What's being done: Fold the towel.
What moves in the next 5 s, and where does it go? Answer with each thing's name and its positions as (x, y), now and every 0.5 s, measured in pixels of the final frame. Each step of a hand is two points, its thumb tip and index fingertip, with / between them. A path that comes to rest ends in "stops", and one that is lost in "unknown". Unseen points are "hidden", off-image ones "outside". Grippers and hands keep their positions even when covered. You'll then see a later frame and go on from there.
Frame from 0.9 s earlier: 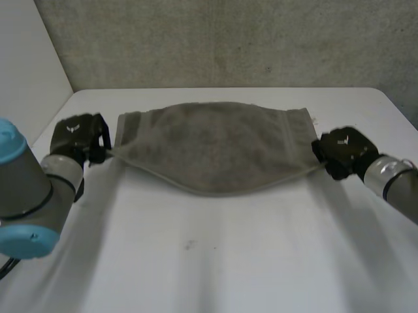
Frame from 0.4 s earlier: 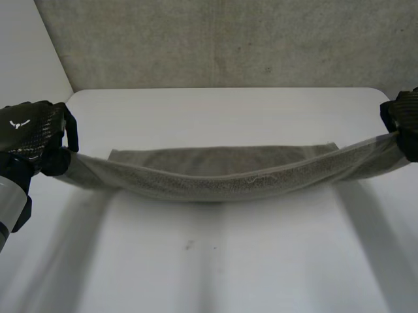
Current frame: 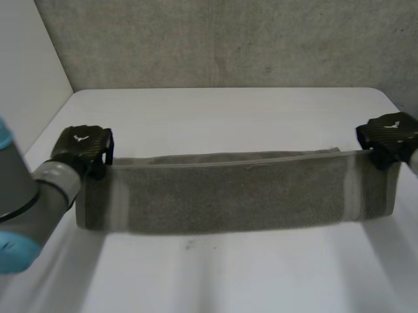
gray towel: (235, 192) (229, 181) (229, 181) (229, 181) (281, 188) (281, 187) (273, 189) (264, 192) (245, 193) (236, 195) (235, 196)
left robot hand: (103, 171)/(109, 163) (124, 151)/(128, 124) (125, 155)/(129, 94) (123, 175)/(123, 112) (122, 178)/(123, 114) (122, 177)/(122, 113) (123, 179)/(123, 114) (123, 180)/(124, 115) (124, 177)/(124, 112) (165, 148)/(170, 74) (212, 190)/(220, 128)
right robot hand: (374, 156)/(365, 147) (338, 149)/(325, 119) (350, 160)/(336, 108) (355, 194)/(344, 179) (411, 188)/(402, 171) (302, 142)/(281, 113) (313, 164)/(297, 140) (325, 186)/(312, 167) (270, 199)/(253, 177) (260, 193)/(236, 139) (289, 200)/(272, 144)

